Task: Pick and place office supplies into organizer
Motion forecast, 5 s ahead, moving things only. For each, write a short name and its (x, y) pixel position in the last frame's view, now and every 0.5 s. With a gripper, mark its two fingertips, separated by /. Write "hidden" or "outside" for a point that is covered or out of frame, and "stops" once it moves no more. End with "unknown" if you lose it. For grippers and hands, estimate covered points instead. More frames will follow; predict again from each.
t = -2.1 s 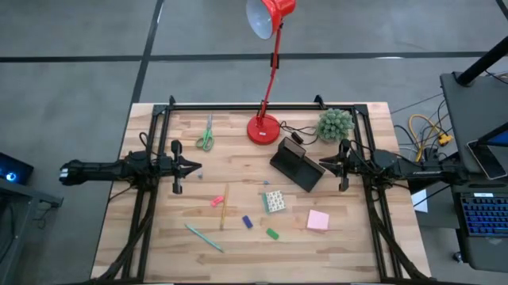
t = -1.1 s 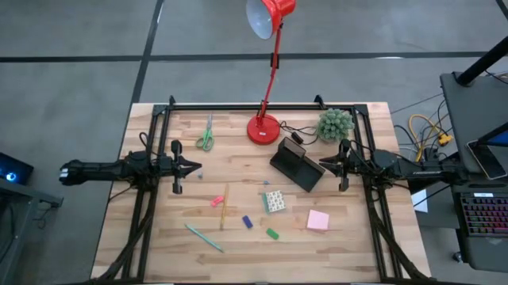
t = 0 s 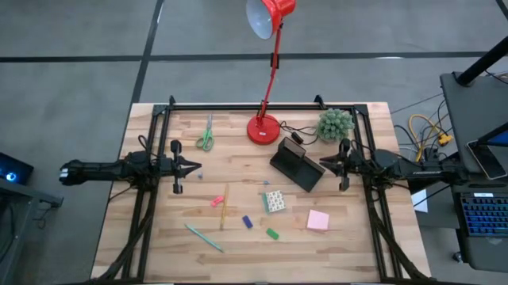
robot's left gripper: (201, 166)/(201, 167) (197, 162)/(197, 163) (197, 155)/(197, 164) (179, 144)/(180, 154) (176, 143)/(177, 153) (179, 144)/(181, 154) stops
robot's right gripper: (319, 162)/(319, 160) (324, 157)/(324, 154) (332, 165)/(331, 155) (333, 164)/(329, 153) (305, 177)/(303, 166) (305, 203)/(306, 192) (317, 225)/(320, 215) (321, 234)/(324, 225) stops

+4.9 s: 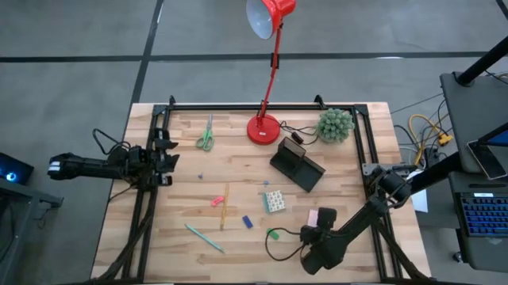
pink sticky note pad: (318, 220) (318, 218) (316, 217) (311, 215) (307, 207) (300, 193) (296, 182) (300, 174) (304, 172) stops
robot's right gripper: (321, 232)/(322, 224) (321, 229)/(321, 228) (320, 229)/(320, 229) (314, 226)/(314, 226) (306, 217)/(306, 217) (298, 205)/(298, 205) (297, 191)/(297, 191) (301, 183)/(301, 183) (307, 180)/(307, 180) stops

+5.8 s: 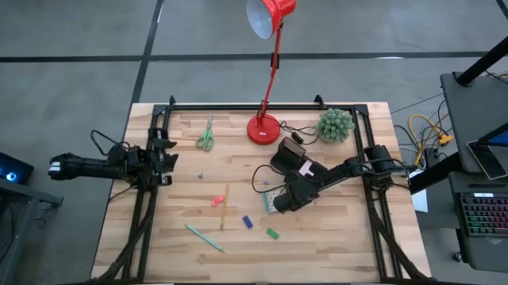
robot's right gripper: (309, 179)/(309, 179) (307, 180)/(309, 178) (303, 182)/(306, 178) (293, 186)/(296, 182) (277, 206)/(280, 204) (269, 208)/(275, 204) (265, 209)/(273, 204) (266, 209)/(273, 203) (267, 208)/(275, 202) (270, 208)/(274, 205) (273, 209)/(273, 209)

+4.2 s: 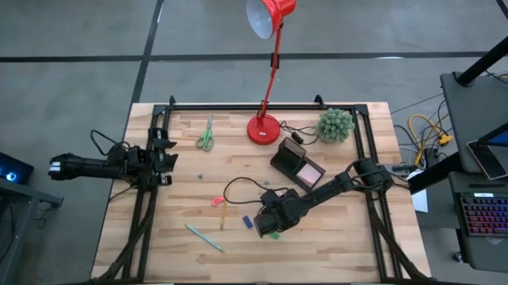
patterned white and teal notepad: (274, 202) (274, 201) (276, 201) (277, 199) (278, 198) (279, 198) (280, 197) (281, 195) (284, 193) (289, 193) (296, 183)
robot's right gripper: (268, 209)/(275, 203) (272, 207)/(273, 206) (274, 211)/(274, 211) (276, 208)/(276, 208) (280, 203)/(280, 203) (281, 203)/(281, 203) (284, 201)/(284, 201) (285, 196)/(285, 196) (284, 193)/(284, 193) (290, 193)/(290, 193) (294, 188)/(294, 188)

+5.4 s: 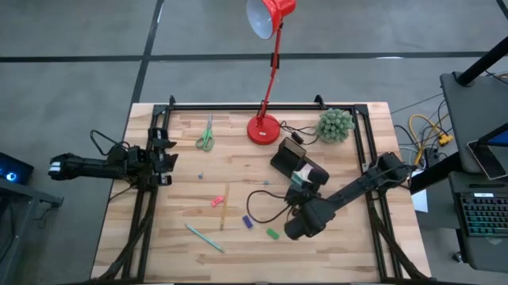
robot's right gripper: (304, 181)/(304, 181) (310, 177)/(310, 177) (308, 176)/(308, 176) (307, 177)/(307, 177) (301, 182)/(301, 182) (282, 204)/(287, 197) (271, 221)/(276, 213) (272, 233)/(277, 225) (270, 238)/(275, 230) stops

